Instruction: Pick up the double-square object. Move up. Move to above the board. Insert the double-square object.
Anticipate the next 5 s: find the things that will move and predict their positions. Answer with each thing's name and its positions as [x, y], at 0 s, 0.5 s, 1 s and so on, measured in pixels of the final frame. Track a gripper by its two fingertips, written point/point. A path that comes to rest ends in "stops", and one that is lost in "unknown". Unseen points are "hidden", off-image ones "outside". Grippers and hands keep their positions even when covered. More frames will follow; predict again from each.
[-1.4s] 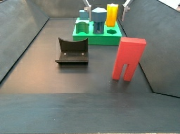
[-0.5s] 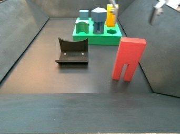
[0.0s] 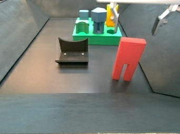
red double-square peg: [128, 58] [128, 58] [128, 58] [128, 58] [128, 58] [128, 58] [128, 58] [128, 58] [129, 58] [129, 51] [132, 34]
gripper: [118, 30]/[150, 33] [117, 36]/[149, 38] [119, 37]/[151, 40] [118, 42]/[148, 45] [116, 49]/[145, 52] [116, 49]/[144, 52] [115, 49]/[143, 52] [122, 49]/[135, 51] [122, 50]/[135, 52] [124, 43]/[137, 45] [125, 24]/[139, 25]

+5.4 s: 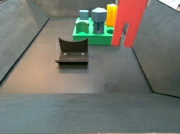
red double-square peg: [129, 16] [129, 7] [121, 4] [112, 2] hidden hidden [93, 2] [88, 3] [83, 6] [84, 9] [84, 9]
gripper: [123, 3]/[138, 4] outside outside outside outside outside outside outside outside outside [79, 1]/[87, 1]

